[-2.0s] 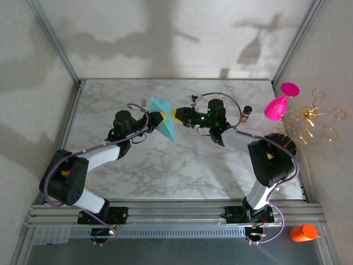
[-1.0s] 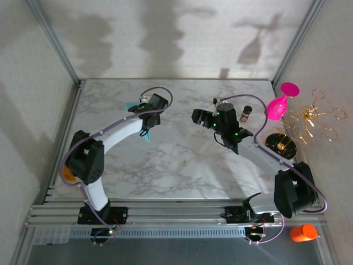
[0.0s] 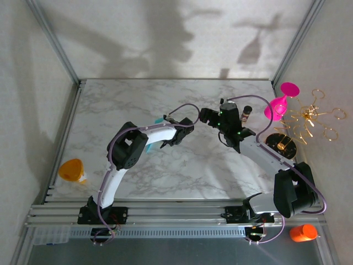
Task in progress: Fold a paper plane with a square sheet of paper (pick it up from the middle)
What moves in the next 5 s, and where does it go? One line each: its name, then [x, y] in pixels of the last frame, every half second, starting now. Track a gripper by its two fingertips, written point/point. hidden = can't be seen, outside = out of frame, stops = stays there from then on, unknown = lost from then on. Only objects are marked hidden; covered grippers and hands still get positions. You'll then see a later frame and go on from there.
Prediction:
light blue folded paper: [156, 131] [158, 136] [159, 138] [159, 136] [165, 136] [172, 138] stops
robot's left gripper: [155, 132]/[157, 133] [161, 134]/[167, 136] [162, 126]/[171, 125] [152, 135]/[155, 134] [154, 138]/[155, 138] [168, 142]/[170, 142] stops
robot's right gripper: [203, 112]/[218, 116] [209, 112]/[224, 118] [210, 112]/[224, 119] [204, 118]/[217, 124] [201, 119]/[213, 125] [196, 122]/[205, 129] [187, 134]/[194, 142] [184, 137]/[191, 144] [181, 143]/[187, 150] [178, 143]/[184, 149] [178, 142]/[182, 147]

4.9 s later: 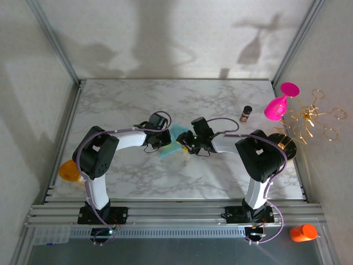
light blue folded paper: [174, 139] [174, 139] [174, 139] [174, 139] [181, 135] [189, 133] [190, 135] [190, 136] [189, 138] [190, 139] [190, 141]
robot's left gripper: [168, 142]/[169, 141] [168, 142]/[169, 141] [168, 142]/[169, 141] [168, 142]/[169, 141] [164, 134]/[171, 133] [166, 136]/[177, 140] [175, 140]/[183, 148] [176, 140]/[181, 145] [178, 143]/[179, 145] [180, 147]/[181, 148] [182, 151]/[182, 151]
robot's right gripper: [178, 142]/[183, 148] [177, 143]/[180, 146] [177, 143]/[179, 145] [178, 146]/[180, 148] [182, 142]/[182, 142] [189, 136]/[189, 137] [189, 138]/[189, 139] [188, 139]/[188, 139] [187, 138]/[189, 141] [189, 135]/[196, 144] [193, 133]/[200, 142]

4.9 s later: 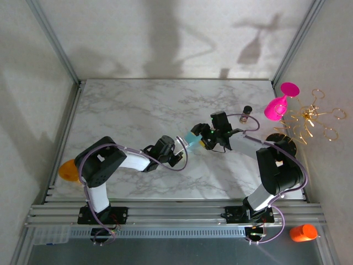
robot's right gripper: [193, 133]/[200, 142] [195, 132]/[202, 141] [197, 131]/[204, 140] [199, 134]/[206, 140] [192, 136]/[196, 138] [185, 139]/[187, 140] [184, 141]/[186, 142] stops

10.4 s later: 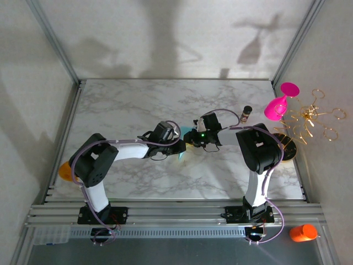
robot's left gripper: [183, 149]/[186, 148] [183, 150]/[185, 150] [182, 151]/[183, 151] [182, 151]/[183, 151] [181, 152]/[182, 152] [181, 152]/[182, 152] [181, 152]/[181, 152] [183, 150]/[183, 150] [180, 154]/[181, 154] [179, 155]/[179, 155] [173, 161]/[174, 161]

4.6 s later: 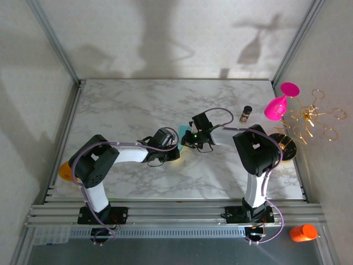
robot's left gripper: [178, 156]/[179, 156] [173, 160]/[173, 160] [178, 149]/[179, 149] [180, 150]/[180, 150] [175, 155]/[175, 155] [171, 158]/[171, 158] [176, 150]/[176, 150] [177, 150]/[177, 150] [177, 150]/[177, 150] [177, 150]/[177, 150] [177, 147]/[177, 147]
robot's right gripper: [183, 145]/[183, 145] [182, 144]/[183, 144] [181, 143]/[182, 144] [181, 143]/[182, 144] [180, 144]/[181, 144] [180, 144]/[181, 144] [180, 144]/[180, 144] [181, 139]/[182, 139] stops

